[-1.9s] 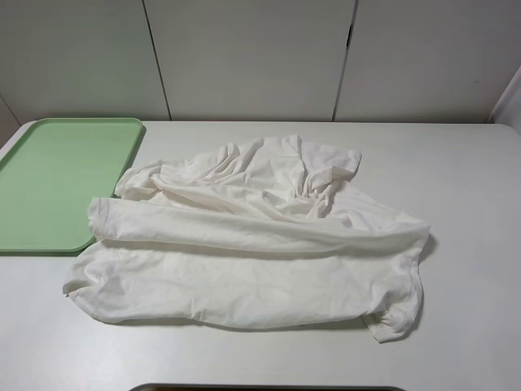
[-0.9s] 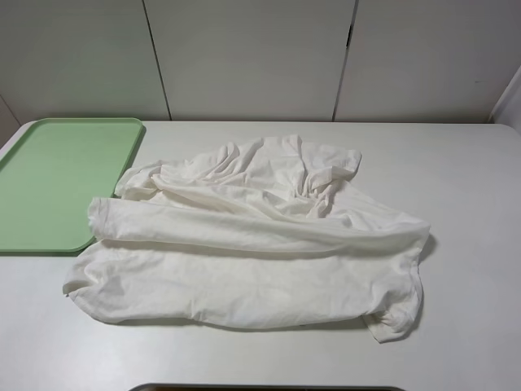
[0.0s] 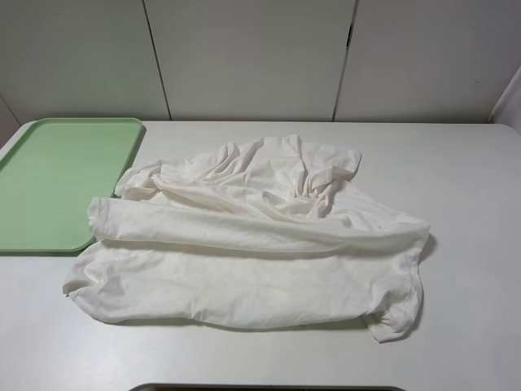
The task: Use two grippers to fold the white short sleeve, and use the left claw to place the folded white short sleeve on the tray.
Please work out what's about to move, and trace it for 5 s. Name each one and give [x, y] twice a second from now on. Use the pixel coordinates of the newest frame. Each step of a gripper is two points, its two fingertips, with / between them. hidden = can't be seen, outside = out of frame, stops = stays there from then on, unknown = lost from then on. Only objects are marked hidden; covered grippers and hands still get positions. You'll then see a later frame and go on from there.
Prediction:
left gripper: outside outside [46, 213]/[18, 135] [82, 260]/[74, 183] [106, 249]/[113, 182] [111, 236]/[124, 181] [129, 246]/[142, 195] [129, 248]/[142, 199] [129, 250]/[142, 202] [131, 243]/[138, 213] [132, 236]/[135, 225]
right gripper: outside outside [407, 178]/[442, 142] [337, 233]/[360, 169] [362, 239]/[363, 172] [367, 257]/[356, 194] [362, 266]/[353, 208] [366, 270]/[357, 213] [370, 273]/[361, 218] [370, 270]/[364, 229] [369, 259]/[368, 243]

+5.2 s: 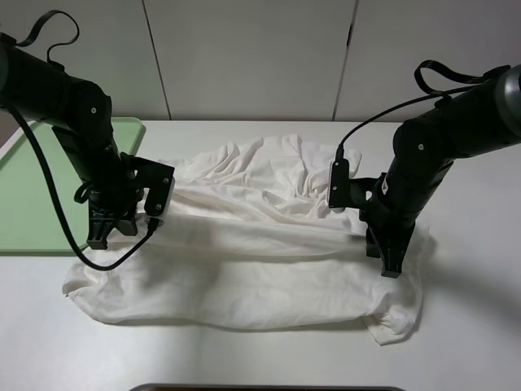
white short-sleeve shirt: [251, 241] [251, 241] [255, 236] [250, 214] [248, 157] [252, 101] [261, 95] [274, 108] [276, 119] [273, 128] [273, 138]
left gripper: [133, 234]/[134, 229] [132, 234]/[133, 230] [129, 210]/[131, 205] [122, 171]/[123, 166] [76, 97]/[77, 92] outside outside outside outside outside outside
right gripper: [370, 254]/[369, 248] [370, 251]/[369, 246] [375, 222]/[375, 217] [396, 179]/[398, 174] [423, 123]/[424, 118] outside outside outside outside outside outside

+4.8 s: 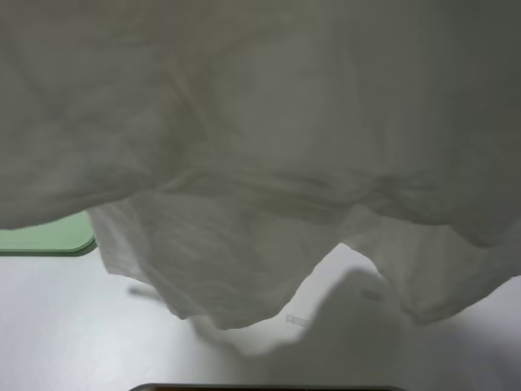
white short-sleeve shirt: [270, 134] [278, 145] [285, 157] [294, 160] [303, 171] [307, 193] [312, 210] [318, 223] [322, 231] stops
left gripper: outside outside outside [128, 67]/[129, 62] [154, 104]/[156, 99] [157, 143]/[161, 139] [158, 178]/[162, 174] [160, 201]/[161, 186] [160, 211]/[157, 180] [136, 192]/[130, 154] [34, 130]/[42, 114]
right gripper: outside outside outside [474, 37]/[475, 32] [460, 68]/[461, 63] [468, 125]/[469, 120] [476, 160]/[477, 155] [480, 182]/[481, 167] [481, 189]/[484, 162] [474, 171]/[484, 142] [477, 142]/[474, 128]

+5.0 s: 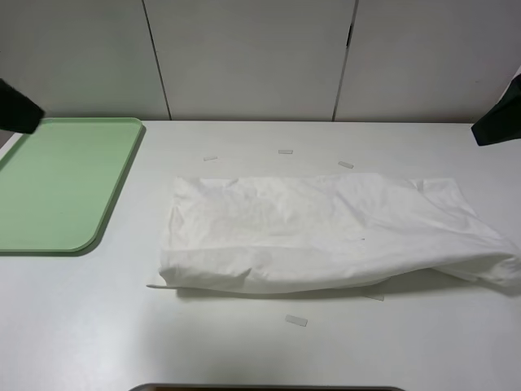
right gripper: [477, 142]/[474, 128] [480, 141]/[476, 126] [478, 140]/[474, 125] [476, 139]/[471, 125] [475, 138]/[471, 123] [469, 146]/[467, 132] [460, 200]/[519, 187] [446, 228]/[510, 223] [453, 235]/[510, 240] [453, 235]/[489, 238] [453, 235]/[468, 237]

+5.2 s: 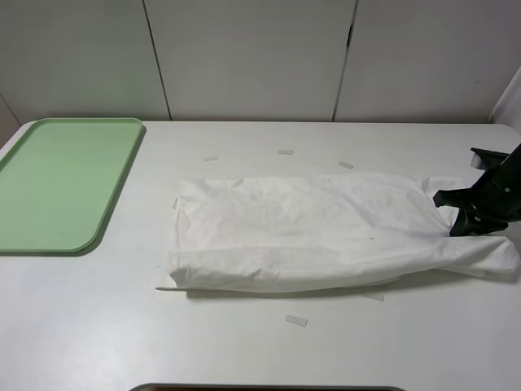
white short-sleeve shirt: [331, 232] [333, 231] [342, 227] [362, 218] [384, 213] [390, 216] [396, 219] [401, 221] [397, 222] [395, 222] [393, 223]
right gripper: [453, 235]/[462, 236] [458, 230]/[465, 230] [472, 212]/[479, 210] [495, 178]/[502, 176] outside outside outside [510, 171]/[514, 170] [471, 177]/[476, 176] [451, 176]/[468, 172] [441, 166]/[487, 152]

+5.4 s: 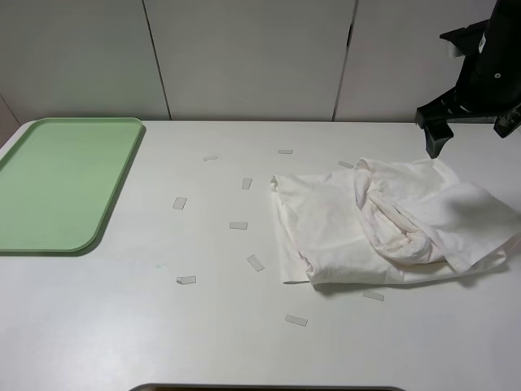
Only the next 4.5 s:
right gripper: [432, 157]/[502, 136] [449, 137]/[519, 115] [496, 162]/[519, 149] outside outside outside outside outside outside outside

